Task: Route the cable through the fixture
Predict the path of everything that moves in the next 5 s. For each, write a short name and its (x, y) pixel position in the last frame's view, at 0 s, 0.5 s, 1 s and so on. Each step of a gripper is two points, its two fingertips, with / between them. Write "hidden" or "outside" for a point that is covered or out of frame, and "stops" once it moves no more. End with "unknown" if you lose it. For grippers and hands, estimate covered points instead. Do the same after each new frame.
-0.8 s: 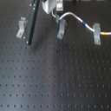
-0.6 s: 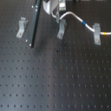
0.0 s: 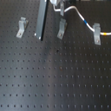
white cable with colored bands: (80, 16) (80, 16) (80, 18) (79, 18) (78, 20) (76, 24) (75, 25) (75, 29) (75, 30) (74, 28) (74, 27)
robot gripper: (62, 16)/(63, 14) (62, 17)/(63, 15) (61, 17)/(62, 15) (60, 16)/(61, 15) (59, 16)/(61, 15) (56, 16)/(58, 16) (56, 18)/(58, 18) (60, 20)/(62, 19) (62, 20)/(64, 20) (57, 19)/(58, 18) (54, 19)/(56, 19)

